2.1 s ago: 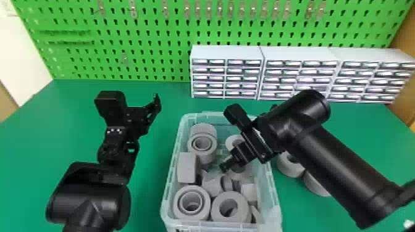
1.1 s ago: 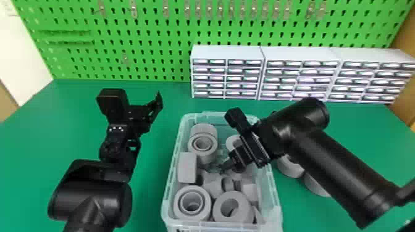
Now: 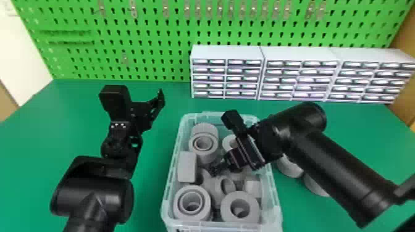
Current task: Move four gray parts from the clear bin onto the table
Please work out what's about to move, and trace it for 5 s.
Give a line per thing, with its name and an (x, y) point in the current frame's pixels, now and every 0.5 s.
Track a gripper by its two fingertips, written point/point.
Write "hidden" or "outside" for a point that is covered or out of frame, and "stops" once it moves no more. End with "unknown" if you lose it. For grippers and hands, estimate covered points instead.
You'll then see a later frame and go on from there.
large gray ribbed gear: (235, 170) (233, 170) (231, 170) (229, 169) (228, 169) (228, 169) (236, 170) (235, 170) (230, 163) (229, 153) (232, 143)
robot's right gripper: (211, 173)/(229, 166) (209, 180)/(226, 173) (219, 179)/(224, 177) (218, 170)/(223, 168) (219, 169)/(224, 166) (215, 175)/(227, 169) (220, 179)/(232, 174) (221, 176)/(227, 173) (215, 168)/(221, 165) (211, 156)/(217, 152) (214, 147)/(220, 143)

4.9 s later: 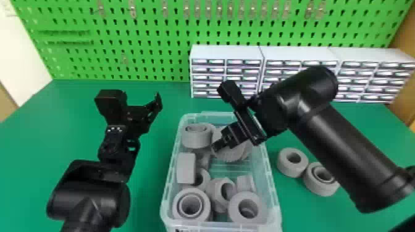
large gray ribbed gear: (230, 144) (237, 139) (242, 130) (251, 119) (266, 117) (283, 120) (295, 119) (295, 130) (294, 142) (295, 156) (296, 168)
robot's right gripper: (213, 148)/(219, 144) (222, 142)/(229, 139) (225, 130)/(231, 127) (234, 119)/(241, 116) (249, 117)/(256, 115) (266, 120)/(274, 119) (278, 120)/(286, 119) (278, 129)/(286, 128) (277, 143)/(285, 141) (280, 157)/(287, 155) (279, 169)/(287, 167)

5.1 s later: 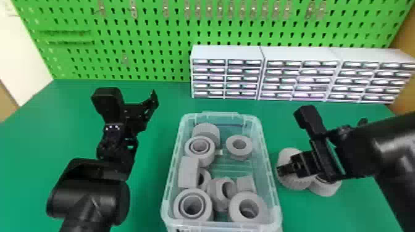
large gray ribbed gear: (296, 170) (296, 178) (298, 187) (298, 192) (298, 197) stops
robot's left gripper: (125, 92)/(155, 91) (127, 93)/(157, 93) (127, 93)/(157, 93) (130, 96)/(159, 95) (131, 98)/(160, 98) (130, 100)/(159, 100) (130, 99)/(160, 99) (130, 99)/(159, 99) (128, 99)/(158, 98) stops
robot's right gripper: (279, 171)/(286, 169) (278, 178)/(286, 176) (281, 188)/(288, 186) (284, 192)/(291, 191) (281, 193)/(299, 190) (279, 178)/(297, 176) (282, 150)/(301, 148) (276, 130)/(294, 128) (255, 117)/(273, 114) (231, 109)/(248, 103) (211, 117)/(227, 109)

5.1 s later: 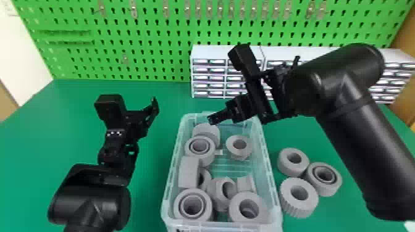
robot's right gripper: (209, 119)/(225, 111) (212, 130)/(228, 121) (217, 144)/(233, 135) (219, 150)/(235, 142) (217, 149)/(233, 140) (221, 147)/(236, 139) (222, 152)/(237, 144) (226, 151)/(241, 143) (229, 154)/(243, 145) (230, 154)/(244, 144) (229, 160)/(244, 148)

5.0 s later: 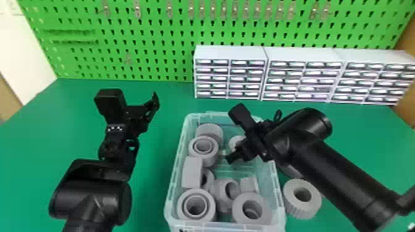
gray flanged hex nut: (241, 148) (241, 153) (237, 153) (231, 143) (226, 132) (223, 120) (233, 109) (252, 100) (275, 104) (298, 107) (321, 119)
robot's right gripper: (229, 160)/(244, 148) (233, 161)/(239, 156) (228, 157)/(233, 153) (221, 148)/(226, 145) (213, 139)/(218, 135) (212, 124)/(217, 121) (220, 111)/(225, 108) (240, 101)/(246, 98) (262, 102)/(268, 100) (284, 105)/(291, 104) (308, 114)/(315, 113)

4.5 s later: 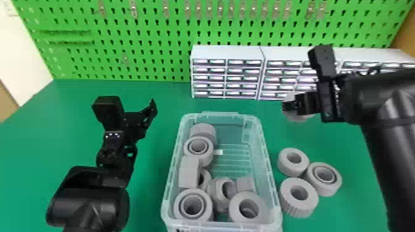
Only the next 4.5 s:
gray flanged hex nut: (298, 107) (321, 119) (344, 131) (356, 145) (360, 160) (357, 167) (354, 170) stops
robot's right gripper: (284, 105)/(291, 104) (308, 114)/(315, 113) (332, 124)/(339, 125) (346, 141)/(353, 142) (349, 156)/(357, 158) (343, 162)/(350, 163) (340, 165)/(348, 166) (344, 168)/(352, 169) (342, 167)/(362, 169) (339, 157)/(359, 159)

